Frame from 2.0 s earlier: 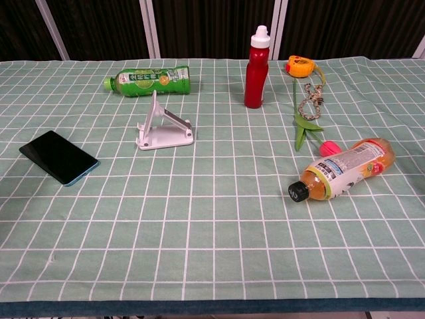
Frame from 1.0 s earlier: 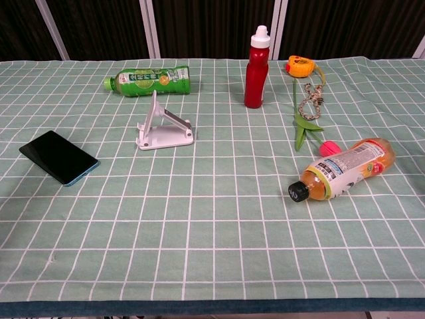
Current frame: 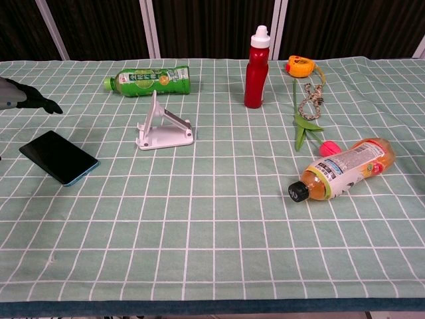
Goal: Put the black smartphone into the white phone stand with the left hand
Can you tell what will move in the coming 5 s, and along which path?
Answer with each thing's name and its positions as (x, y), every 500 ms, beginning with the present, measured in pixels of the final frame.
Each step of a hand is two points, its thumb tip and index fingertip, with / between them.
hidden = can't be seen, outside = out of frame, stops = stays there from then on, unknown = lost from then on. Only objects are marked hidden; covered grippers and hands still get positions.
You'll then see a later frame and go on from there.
black smartphone: (59, 158) (59, 158) (59, 158) (56, 161) (54, 163) (53, 164) (52, 165) (59, 154) (76, 118) (112, 87) (138, 79)
left robot hand: (1, 159)/(62, 112) (21, 167)/(78, 127) (28, 172)/(84, 135) (33, 176)/(86, 140) (34, 178)/(86, 142) (35, 180)/(80, 148) (36, 180)/(73, 153) (43, 169)/(76, 141) (66, 138)/(86, 106) (110, 108)/(117, 79) (141, 98)/(140, 72)

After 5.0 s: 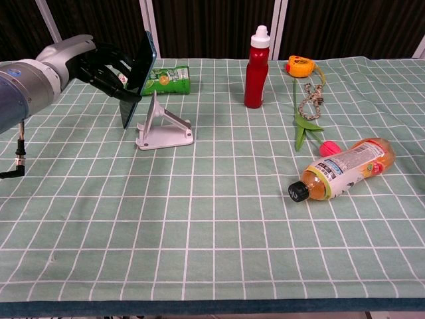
black smartphone: (138, 79) (149, 90) (154, 94) (154, 97) (152, 98) (149, 100) stops
left robot hand: (141, 98)/(140, 72) (151, 107)/(151, 81) (156, 110)/(157, 84) (156, 112)/(157, 87) (154, 114)/(154, 89) (151, 116)/(151, 92) (151, 116)/(150, 92) (149, 118)/(149, 89) (140, 119)/(141, 80) (111, 113)/(114, 69) (53, 104)/(68, 41)

